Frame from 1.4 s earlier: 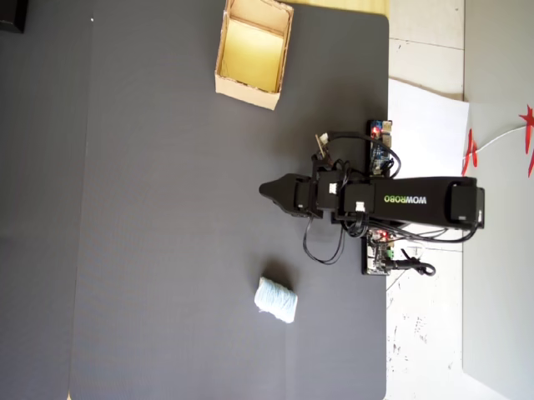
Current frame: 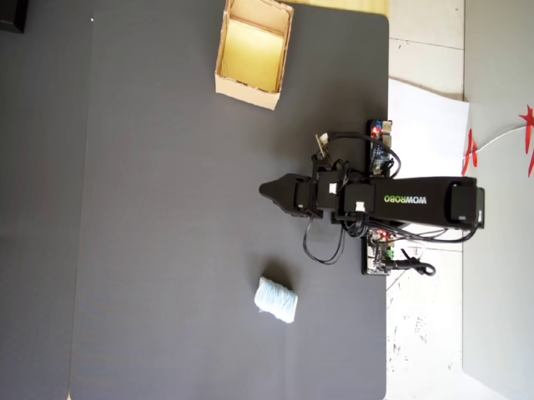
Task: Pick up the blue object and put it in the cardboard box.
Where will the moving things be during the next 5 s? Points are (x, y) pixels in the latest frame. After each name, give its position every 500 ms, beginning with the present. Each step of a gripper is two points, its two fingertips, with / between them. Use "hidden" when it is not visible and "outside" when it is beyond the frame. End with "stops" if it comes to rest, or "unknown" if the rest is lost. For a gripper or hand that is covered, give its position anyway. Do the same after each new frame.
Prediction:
light blue spool of yarn: (276, 300) (276, 300) (276, 300) (276, 300) (276, 300) (276, 300) (276, 301) (274, 305) (276, 310) (272, 308) (261, 282)
black robot gripper: (259, 189)/(262, 191) (259, 197)/(262, 198) (259, 205)/(261, 206) (264, 226)/(266, 226) (276, 269)/(279, 268) (275, 303)/(285, 289) (268, 317)/(286, 293) (264, 315)/(283, 295) (261, 317)/(280, 300) (257, 314)/(276, 300) (244, 283)/(264, 278)

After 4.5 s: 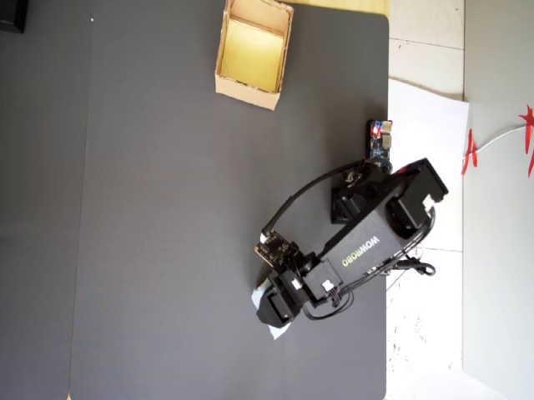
light blue spool of yarn: (272, 308) (261, 282) (258, 232) (255, 183) (257, 124) (252, 61) stops
black robot gripper: (257, 314)/(276, 300) (244, 283)/(264, 278) (244, 228)/(261, 230) (244, 173)/(258, 182) (252, 102)/(260, 130) (252, 34)/(255, 63) (255, 20)/(255, 62) (235, 109)/(243, 134) (232, 177)/(241, 186) (249, 200)/(251, 201) (255, 201)/(257, 201)

